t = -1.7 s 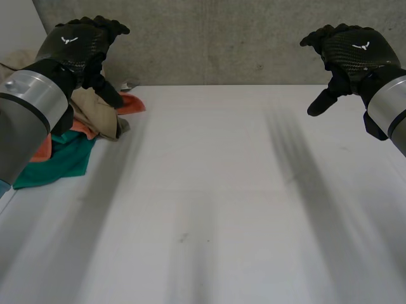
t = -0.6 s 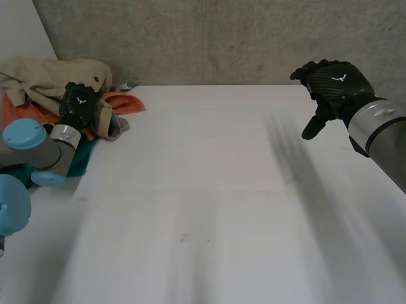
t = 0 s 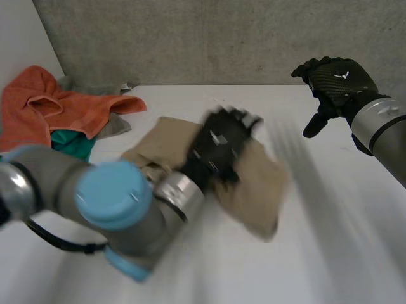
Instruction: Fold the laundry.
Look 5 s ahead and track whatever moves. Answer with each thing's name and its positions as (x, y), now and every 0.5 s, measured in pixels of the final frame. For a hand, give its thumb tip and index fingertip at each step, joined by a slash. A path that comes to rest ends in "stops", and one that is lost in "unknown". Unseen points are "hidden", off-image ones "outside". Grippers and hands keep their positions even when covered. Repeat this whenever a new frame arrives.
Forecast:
khaki shorts: (209, 171) (217, 165) (225, 159) (224, 149) (222, 163) (223, 178) (219, 173) (215, 169) (233, 152) (257, 153) (276, 174)
left robot hand: (235, 181)/(260, 120) (197, 161)/(217, 113) (160, 141)/(175, 106) (136, 125)/(149, 95) (142, 143)/(157, 102) (141, 208)/(159, 163) (141, 228)/(160, 188) (147, 209)/(162, 179) (131, 114)/(135, 80) (146, 120)/(150, 78) (192, 227)/(205, 182)
right robot hand: (306, 135)/(293, 75) (308, 143)/(293, 94) (309, 151)/(293, 112) (311, 141)/(294, 109) (305, 151)/(288, 106) (303, 205)/(281, 158) (298, 220)/(275, 180) (293, 202)/(274, 175) (314, 121)/(299, 98) (327, 88)/(313, 65) (324, 114)/(311, 94)

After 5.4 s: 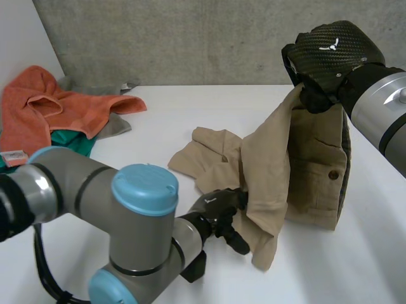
khaki shorts: (274, 174) (271, 174) (270, 174) (231, 134) (196, 103) (199, 123) (222, 148) (222, 151) (222, 148) (222, 146) (225, 158)
left robot hand: (246, 251)/(251, 201) (272, 237)/(261, 193) (277, 207)/(263, 184) (160, 99)/(161, 82) (67, 13)/(79, 0) outside (165, 85)/(181, 25) (163, 129)/(180, 73) (162, 149)/(177, 104) (160, 169)/(174, 136) (151, 204)/(170, 176)
right robot hand: (311, 108)/(297, 85) (299, 118)/(284, 92) (296, 125)/(282, 100) (318, 80)/(308, 53) (338, 39)/(333, 13) (320, 53)/(316, 15) (295, 119)/(282, 63) (308, 164)/(289, 116) (305, 172)/(288, 134) (302, 179)/(286, 153) (308, 203)/(289, 181)

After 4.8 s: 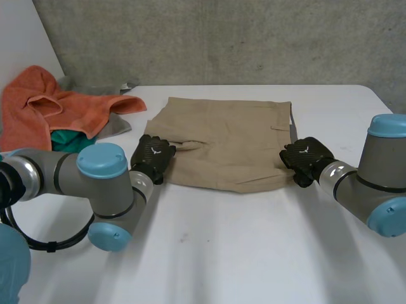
khaki shorts: (222, 144) (230, 178) (238, 212) (240, 210) (243, 209) (249, 190) (254, 174) (256, 175) (264, 180) (230, 179) (229, 184)
left robot hand: (159, 182)/(173, 155) (139, 238)/(165, 207) (119, 295)/(157, 258) (130, 272)/(163, 237) (140, 248)/(169, 216) (166, 182)/(182, 156) (186, 138)/(198, 99) (181, 160)/(199, 108) (169, 169)/(187, 112) (165, 161)/(178, 100) (200, 186)/(215, 129)
right robot hand: (301, 184)/(285, 163) (318, 232)/(293, 208) (336, 280)/(301, 253) (337, 268)/(305, 243) (339, 257)/(309, 232) (333, 204)/(310, 180) (323, 172)/(309, 134) (337, 189)/(325, 154) (337, 188)/(318, 165) (197, 198)/(184, 176) (261, 186)/(246, 136)

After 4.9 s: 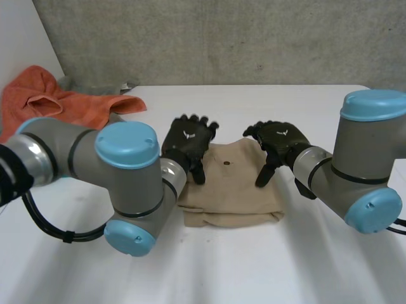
khaki shorts: (230, 184) (227, 186) (226, 186) (262, 158) (310, 133) (365, 128) (377, 130) stops
orange towel: (57, 115) (57, 115) (57, 115) (57, 115) (57, 115) (57, 115) (57, 115) (58, 113) (66, 107) (172, 158) (232, 196)
left robot hand: (200, 182)/(216, 125) (196, 200)/(212, 146) (208, 174)/(250, 108) (208, 176)/(250, 112) (209, 180)/(250, 116) (209, 183)/(249, 120) (181, 148)/(211, 84) (110, 126)/(126, 79) (57, 118)/(65, 91) (170, 139)/(188, 87) (186, 178)/(208, 124)
right robot hand: (259, 184)/(245, 134) (266, 191)/(249, 143) (275, 222)/(264, 170) (299, 173)/(296, 139) (338, 133)/(342, 114) outside (365, 94)/(349, 41) (326, 144)/(304, 92) (276, 211)/(245, 158) (296, 200)/(271, 146) (301, 211)/(279, 157)

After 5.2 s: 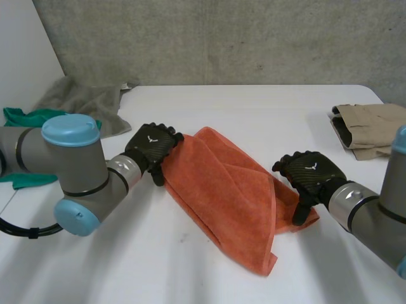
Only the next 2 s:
orange towel: (232, 196) (232, 196) (250, 228) (252, 231) (252, 231)
left robot hand: (160, 184)/(181, 137) (164, 175)/(181, 129) (148, 153)/(160, 101) (180, 168)/(195, 121) (189, 181)/(201, 146)
right robot hand: (297, 223)/(275, 168) (306, 214)/(285, 187) (336, 303)/(284, 266) (328, 205)/(293, 160) (301, 194)/(282, 156)

